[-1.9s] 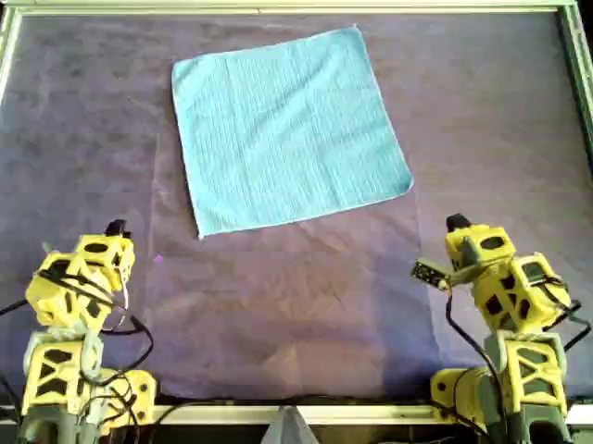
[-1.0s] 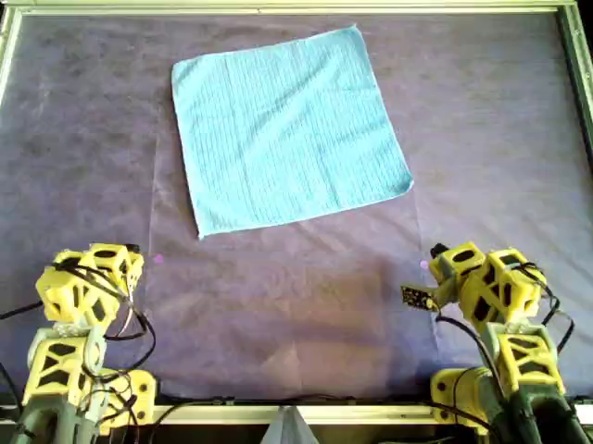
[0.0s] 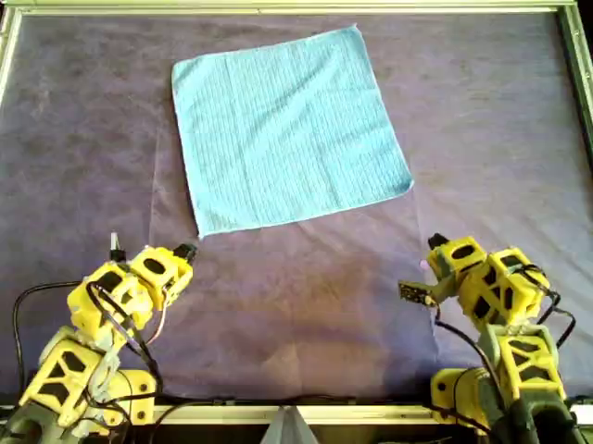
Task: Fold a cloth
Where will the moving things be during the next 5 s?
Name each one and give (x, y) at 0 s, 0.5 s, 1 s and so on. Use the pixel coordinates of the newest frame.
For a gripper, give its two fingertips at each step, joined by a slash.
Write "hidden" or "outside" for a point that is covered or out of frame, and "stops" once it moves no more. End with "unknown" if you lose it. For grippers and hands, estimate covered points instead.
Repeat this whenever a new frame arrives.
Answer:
left gripper: (191, 245)/(195, 251) (189, 240)/(193, 250) (194, 232)/(195, 247) (201, 227)/(200, 245) (204, 223)/(202, 242) (207, 216)/(206, 235) (209, 215)/(209, 231) (210, 216)/(210, 231) (211, 221)/(211, 230) (211, 223)/(211, 229) (208, 219)/(209, 223)
right gripper: (430, 239)/(436, 235) (425, 224)/(431, 218) (417, 211)/(421, 201) (410, 207)/(412, 197) (405, 205)/(406, 195) (403, 203)/(404, 193) (400, 199)/(401, 189) (397, 187)/(399, 179) (398, 185)/(400, 179) (398, 184)/(400, 179) (402, 191)/(403, 187)

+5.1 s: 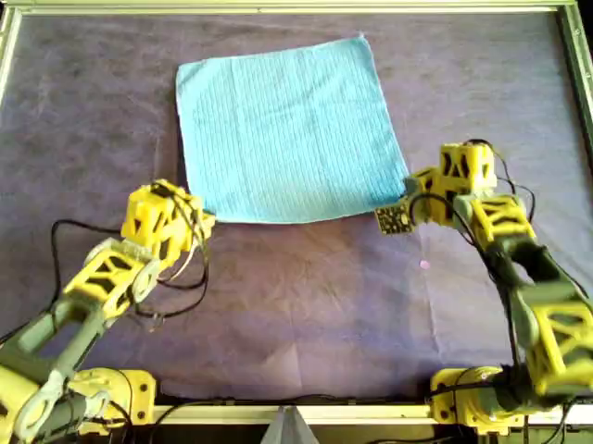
light blue cloth: (287, 136) (301, 158) (299, 142) (298, 129) (299, 117) stops
left gripper: (207, 216)/(208, 221) (201, 237)/(202, 241) (198, 201)/(199, 205) (203, 130)/(204, 134) (209, 95)/(211, 100) (192, 80)/(199, 92) (170, 70)/(181, 87) (136, 80)/(147, 103) (104, 135)/(119, 163) (103, 161)/(119, 187) (127, 183)/(138, 201)
right gripper: (403, 195)/(405, 191) (408, 236)/(410, 231) (410, 192)/(411, 188) (396, 126)/(398, 121) (395, 84)/(398, 80) (394, 84)/(398, 76) (410, 76)/(415, 63) (482, 51)/(490, 32) (522, 109)/(533, 85) (534, 218)/(550, 203) (483, 205)/(492, 191)

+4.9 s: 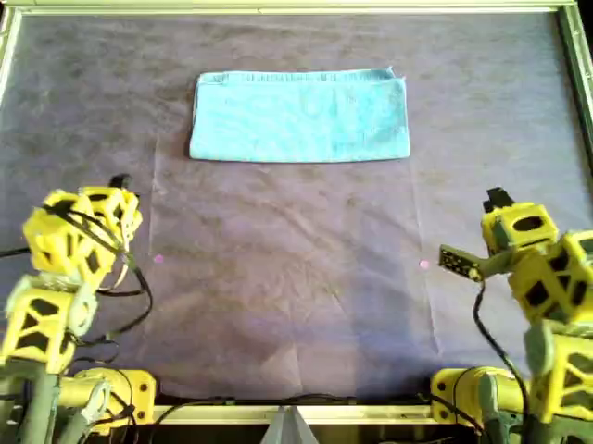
left gripper: (124, 177)/(136, 195) (136, 208)/(146, 226) (142, 216)/(151, 234) (159, 201)/(165, 218) (186, 171)/(191, 188) (196, 146)/(198, 165) (199, 141)/(201, 161) (200, 138)/(203, 158) (202, 134)/(206, 154) (204, 134)/(208, 151) (202, 145)/(205, 154)
right gripper: (485, 204)/(495, 190) (473, 209)/(481, 198) (457, 218)/(464, 207) (444, 208)/(448, 196) (428, 178)/(431, 165) (408, 172)/(409, 159) (402, 169)/(402, 156) (397, 155)/(398, 143) (390, 155)/(391, 146) (385, 155)/(386, 148) (387, 155)/(388, 150)

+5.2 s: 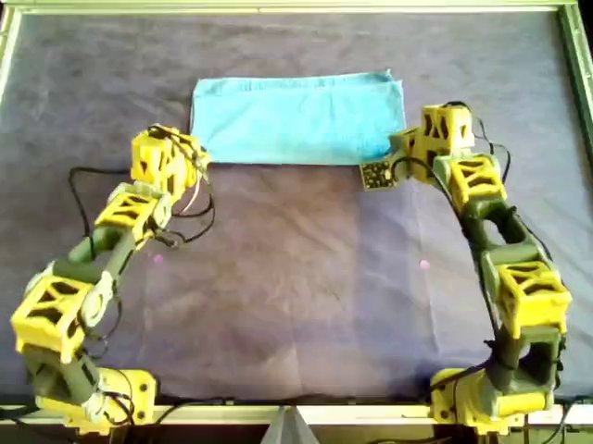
light blue cloth: (298, 120) (299, 143) (300, 165) (300, 181) (299, 186) (300, 187) (300, 187) (300, 187) (300, 187) (300, 187) (282, 186)
left gripper: (202, 150)/(204, 155) (199, 179)/(201, 185) (196, 202)/(198, 208) (192, 218)/(194, 226) (183, 225)/(184, 241) (162, 228)/(167, 243) (152, 211)/(160, 224) stops
right gripper: (387, 155)/(389, 151) (393, 173)/(395, 169) (396, 201)/(398, 196) (400, 218)/(402, 212) (404, 223)/(405, 214) (412, 245)/(413, 233) (415, 257)/(417, 245) (407, 253)/(408, 240) (399, 227)/(399, 215) (398, 216)/(399, 210) (339, 208)/(340, 203)

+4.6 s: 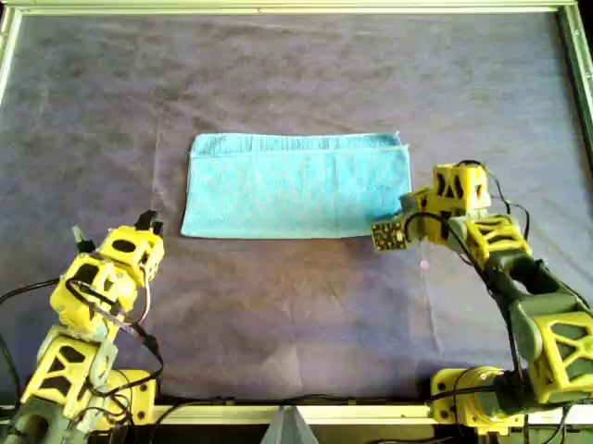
light blue cloth: (300, 187) (278, 186) (255, 185) (240, 184) stops
left gripper: (152, 211)/(160, 224) (152, 211)/(160, 224) (152, 211)/(160, 224) (152, 211)/(160, 224) (152, 211)/(160, 224) (152, 211)/(160, 224) (152, 211)/(160, 224) (147, 214)/(154, 224) (133, 220)/(139, 225) (115, 226)/(120, 227) (117, 228)/(122, 230)
right gripper: (398, 215)/(399, 210) (324, 206)/(325, 202) (250, 198)/(250, 194) (202, 196)/(202, 190) (210, 201)/(210, 192) (274, 183)/(272, 172) (385, 148)/(385, 134) (467, 156)/(470, 140) (489, 191)/(497, 183) (461, 236)/(468, 232) (456, 230)/(463, 226)

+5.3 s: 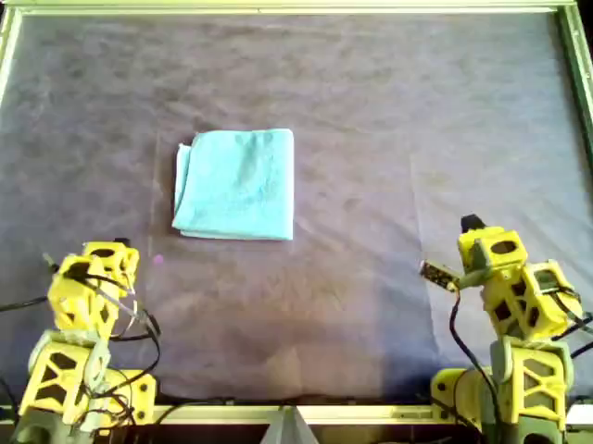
left gripper: (120, 240)/(126, 241) (114, 281)/(120, 283) (113, 289)/(119, 290) stops
right gripper: (464, 218)/(472, 216) (451, 259)/(458, 254) (448, 269)/(453, 265) stops

